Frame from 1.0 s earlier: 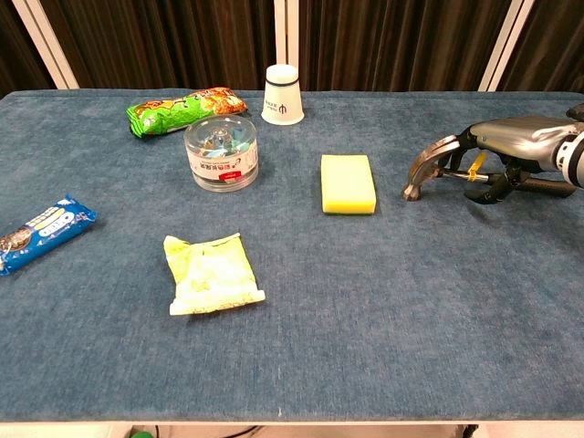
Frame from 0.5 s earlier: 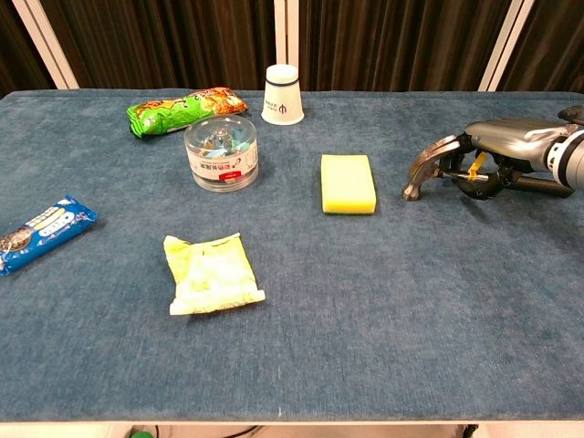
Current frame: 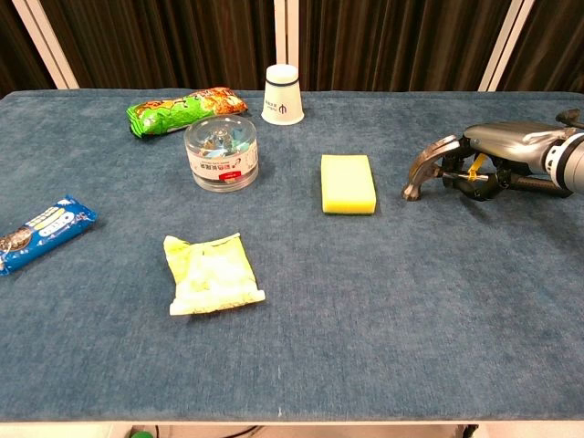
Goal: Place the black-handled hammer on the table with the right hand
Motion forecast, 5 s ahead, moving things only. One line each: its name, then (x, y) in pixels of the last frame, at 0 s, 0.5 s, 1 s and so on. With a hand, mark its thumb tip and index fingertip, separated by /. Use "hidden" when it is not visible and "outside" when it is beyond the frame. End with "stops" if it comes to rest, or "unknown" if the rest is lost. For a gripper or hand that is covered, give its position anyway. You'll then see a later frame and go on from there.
black-handled claw hammer: (485, 178) (485, 162) (484, 150) (477, 126) (436, 121) (404, 139) (416, 129) (437, 106) (457, 129) (458, 151) (458, 151)
right robot hand: (455, 182)/(447, 185) (457, 172)/(448, 181) (460, 157)/(451, 170) (454, 133)/(443, 145) (413, 132)/(403, 144) (382, 150)/(374, 162) (393, 139)/(384, 152) (413, 117)/(403, 129) (436, 139)/(425, 133) (441, 149)/(423, 90) outside

